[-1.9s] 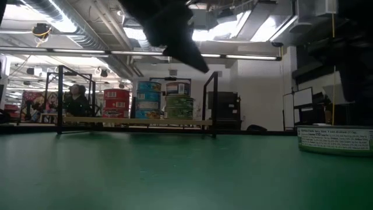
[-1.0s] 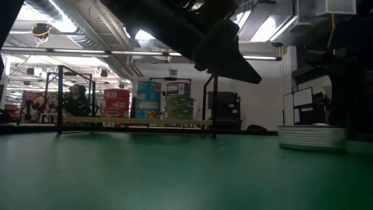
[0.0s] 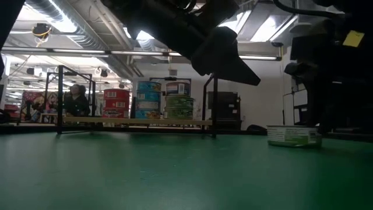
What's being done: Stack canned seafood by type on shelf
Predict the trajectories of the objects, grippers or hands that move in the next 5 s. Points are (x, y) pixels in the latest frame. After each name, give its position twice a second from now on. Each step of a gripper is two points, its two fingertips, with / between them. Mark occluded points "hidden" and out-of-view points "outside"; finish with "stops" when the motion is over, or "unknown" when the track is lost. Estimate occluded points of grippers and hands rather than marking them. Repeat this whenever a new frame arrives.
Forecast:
green tuna can: (294, 136) (295, 134) (295, 123) (293, 121) (293, 121) (293, 121) (293, 121) (300, 121) (309, 120) stops
robot's left gripper: (249, 76)/(257, 81) (249, 76)/(257, 81) (252, 79)/(261, 78) (255, 82)/(270, 70) (265, 112)/(282, 100) (262, 111)/(278, 100) (266, 118)/(282, 109) (286, 116)/(301, 106) (289, 116)/(297, 111) stops
robot's right gripper: (323, 136)/(312, 132) (317, 134)/(314, 133) (317, 135)/(317, 135) (317, 136)/(317, 136) (314, 139)/(314, 139) (311, 138)/(310, 137) (311, 138)/(311, 137) (310, 137)/(310, 137) (310, 137)/(309, 137) (307, 136)/(307, 136) (306, 136)/(306, 136)

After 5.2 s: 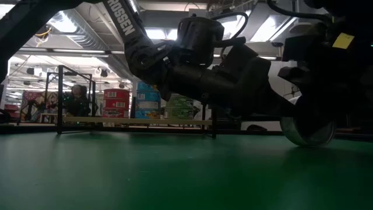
green tuna can: (308, 120) (307, 121) (312, 121) (310, 120) (304, 120) (297, 120) (290, 120) (259, 92) (201, 55) (167, 53) (153, 70)
robot's left gripper: (288, 115)/(299, 112) (287, 115)/(298, 113) (285, 115)/(297, 113) (286, 115)/(297, 114) (285, 115)/(297, 114) (285, 115)/(299, 114) (284, 116)/(297, 114) (270, 97)/(276, 92) (199, 48)/(203, 40) (156, 56)/(164, 50) (133, 78)/(139, 71)
robot's right gripper: (304, 136)/(304, 135) (298, 134)/(297, 134) (317, 140)/(317, 140) (332, 107)/(332, 107) (336, 89)/(336, 89) (338, 126)/(337, 126) (333, 128)/(333, 128) (340, 117)/(340, 117) (335, 114)/(335, 114) (314, 110)/(314, 110) (301, 109)/(301, 109)

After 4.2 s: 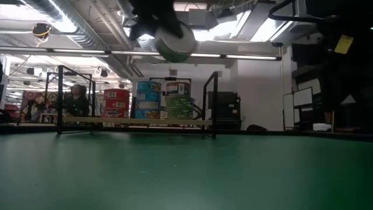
green tuna can: (175, 42) (161, 60) (147, 77) (133, 95) (133, 100) (133, 105) (133, 111) stops
robot's left gripper: (177, 44)/(183, 37) (150, 67)/(158, 61) (128, 87)/(135, 78) (129, 98)/(136, 89) (129, 105)/(138, 97) (126, 108)/(138, 97) (119, 110)/(133, 101) (123, 94)/(137, 86) (149, 59)/(159, 47) (182, 55)/(190, 40) (187, 59)/(195, 47)
robot's right gripper: (328, 113)/(327, 113) (307, 110)/(307, 109) (298, 109)/(298, 109) (297, 109)/(297, 109) (297, 109)/(297, 109) (298, 109)/(298, 109) (300, 110)/(300, 110) (316, 113)/(315, 113) (363, 114)/(363, 114) outside outside

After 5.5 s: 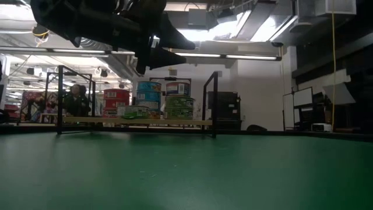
green tuna can: hidden hidden (351, 145) (264, 142) (224, 141) (224, 141) (224, 141) (224, 141) (224, 141) (224, 141) (230, 141)
robot's left gripper: (187, 60)/(195, 48) (187, 60)/(195, 48) (189, 59)/(196, 45) (189, 53)/(195, 39) (179, 62)/(172, 54) (205, 65)/(190, 70) (198, 95)/(173, 109) (200, 92)/(173, 112) (202, 93)/(176, 113) (201, 108)/(172, 131) (204, 123)/(188, 138)
robot's right gripper: outside outside outside (294, 144)/(286, 144) (230, 125)/(228, 127) (243, 122)/(238, 126) (250, 115)/(245, 121) (248, 116)/(243, 121) (251, 113)/(240, 124) (254, 111)/(238, 125) (262, 111)/(244, 126)

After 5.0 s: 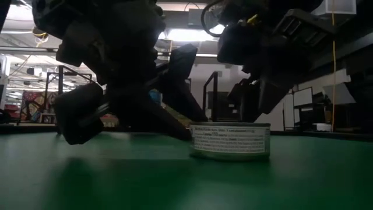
green tuna can: (230, 141) (219, 136) (216, 129) (213, 122) (210, 114) (223, 114) (211, 114) (218, 114) stops
robot's left gripper: (204, 123)/(188, 138) (205, 126)/(205, 127) (204, 129)/(203, 129) (187, 145)/(187, 145) (192, 140)/(191, 142) (194, 132)/(187, 143) (166, 107)/(161, 105) (169, 61)/(157, 42) (191, 45)/(189, 23) (205, 60)/(208, 43) (197, 86)/(197, 76)
robot's right gripper: (262, 111)/(244, 126) (303, 134)/(276, 143) (280, 140)/(259, 142) (271, 135)/(252, 139) (258, 122)/(243, 132) (259, 122)/(244, 132) (263, 124)/(247, 134) stops

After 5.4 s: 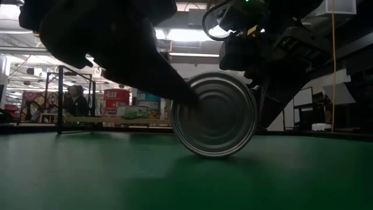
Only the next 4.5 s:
green tuna can: (214, 114) (212, 111) (163, 61) (144, 73) (133, 90) (131, 95) (132, 97) (135, 100) stops
robot's left gripper: (196, 103)/(194, 102) (202, 88)/(200, 88) (162, 46)/(161, 47) (142, 53)/(143, 59) (133, 74)/(133, 81) (135, 85)/(132, 94) (136, 87)/(132, 100) (138, 97)/(136, 107) (149, 90)/(149, 98) (152, 50)/(153, 55)
robot's right gripper: (262, 125)/(247, 134) (263, 125)/(247, 134) (270, 117)/(253, 127) (272, 26)/(259, 40) (281, 12)/(268, 28) (288, 37)/(274, 52) (288, 38)/(274, 53) (292, 24)/(277, 41) (295, 26)/(279, 43) (294, 29)/(278, 45)

